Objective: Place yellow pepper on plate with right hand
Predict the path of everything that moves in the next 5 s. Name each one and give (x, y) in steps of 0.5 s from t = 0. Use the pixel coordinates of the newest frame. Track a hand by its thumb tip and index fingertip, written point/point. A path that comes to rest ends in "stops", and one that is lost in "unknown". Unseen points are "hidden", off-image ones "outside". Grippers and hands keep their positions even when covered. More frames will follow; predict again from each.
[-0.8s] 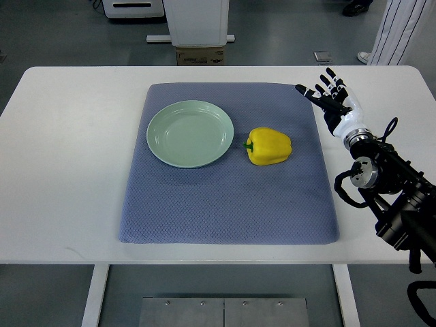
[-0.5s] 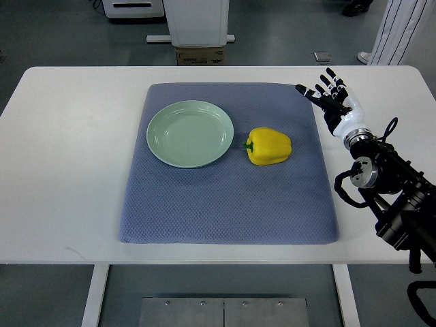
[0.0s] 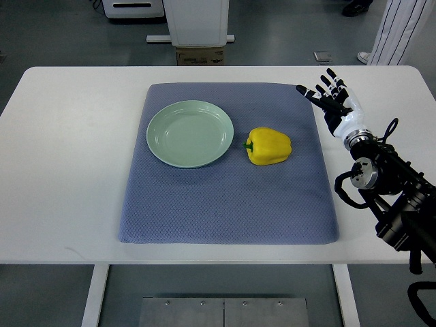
yellow bell pepper: (268, 146) (268, 146) (268, 146) (268, 146) (268, 146) (268, 146) (268, 146) (268, 146) (268, 146) (268, 146) (267, 121)
black and white robot hand: (297, 87)/(316, 85) (294, 88)/(314, 86) (292, 88)/(312, 85) (293, 86)/(313, 80) (294, 84)/(314, 76) (280, 95)/(301, 74) (259, 128)/(265, 80) (256, 153)/(249, 94) (263, 164)/(251, 111) (268, 164)/(253, 128) (264, 138)/(255, 101)

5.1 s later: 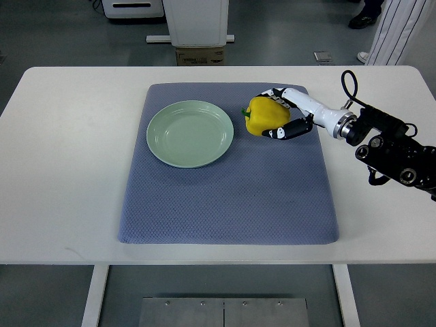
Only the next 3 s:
yellow bell pepper: (267, 117) (216, 114) (199, 123) (200, 133) (204, 138) (207, 140) (207, 140)
black and white robot hand: (263, 134)/(255, 97) (212, 131)/(204, 93) (195, 139)/(186, 102) (197, 149)/(186, 111) (200, 152)/(187, 110) (198, 143)/(193, 87) (236, 108)/(255, 72)

